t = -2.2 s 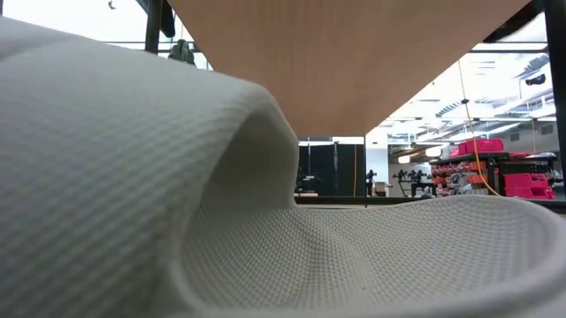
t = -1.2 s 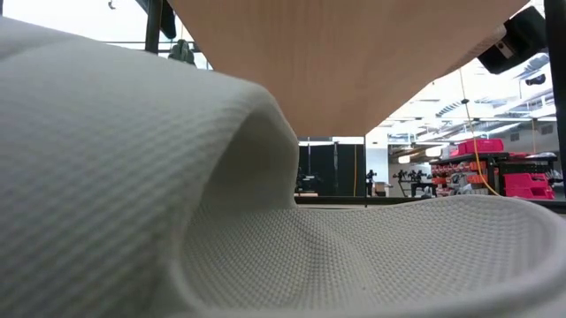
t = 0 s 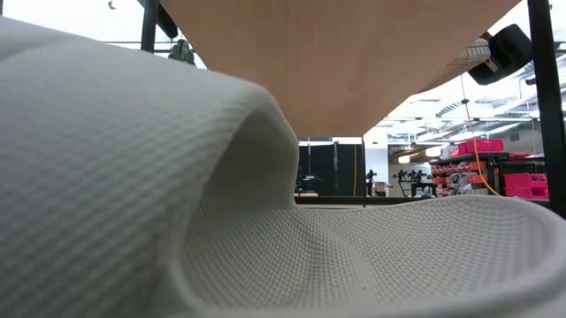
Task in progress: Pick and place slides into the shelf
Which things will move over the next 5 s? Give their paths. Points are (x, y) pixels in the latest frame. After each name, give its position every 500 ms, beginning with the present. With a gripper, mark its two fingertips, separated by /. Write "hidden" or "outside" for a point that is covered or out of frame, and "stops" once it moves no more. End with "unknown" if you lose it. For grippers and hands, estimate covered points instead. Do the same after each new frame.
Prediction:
right gripper: (400, 57)/(429, 25) (409, 42)/(419, 30) (412, 40)/(421, 29) (421, 33)/(430, 23) (421, 35)/(437, 18) (419, 39)/(444, 14) outside outside outside outside outside

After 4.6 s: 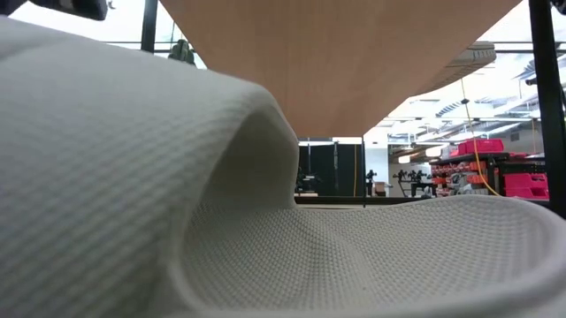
beige slide sandal: (217, 205) (217, 205) (226, 198) (235, 190) (252, 180) (271, 168) (282, 160) (245, 174) (214, 195) (210, 200) (210, 200)

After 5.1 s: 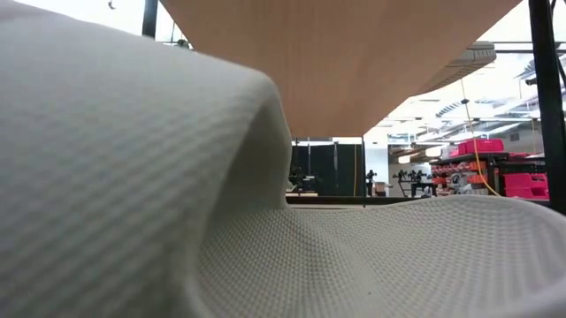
beige slide sandal: (210, 200) (258, 143) (306, 87) (354, 31) hidden hidden hidden hidden hidden hidden hidden

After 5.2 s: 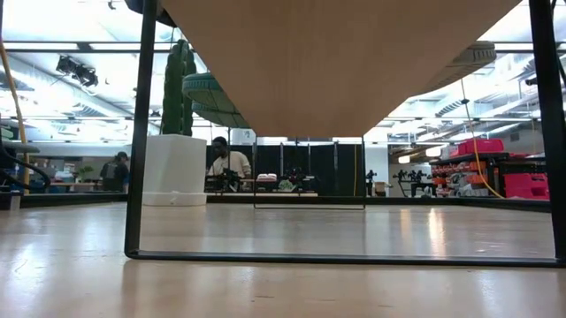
beige slide sandal: hidden hidden hidden (411, 11) (409, 11) (408, 12) (404, 12) (400, 11) stops

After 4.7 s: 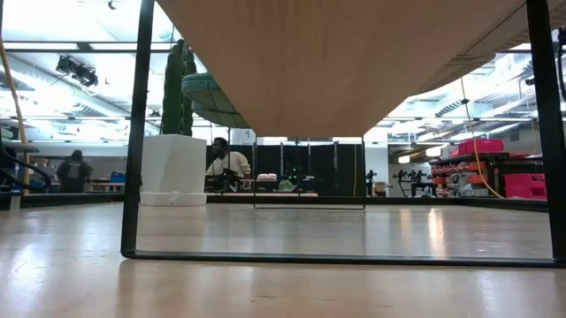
left gripper: outside outside outside outside (202, 14)/(195, 7) (174, 10)/(168, 4) (151, 19)/(146, 14) (144, 49)/(141, 46) (141, 71)/(137, 67) stops

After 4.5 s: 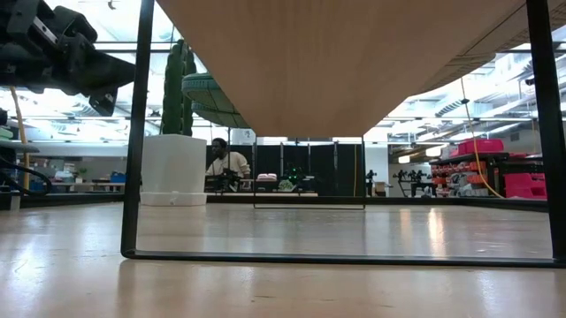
right gripper: outside outside outside (463, 46)/(465, 41) (457, 63)/(458, 59) (451, 81)/(452, 76) (447, 95)/(447, 90) stops

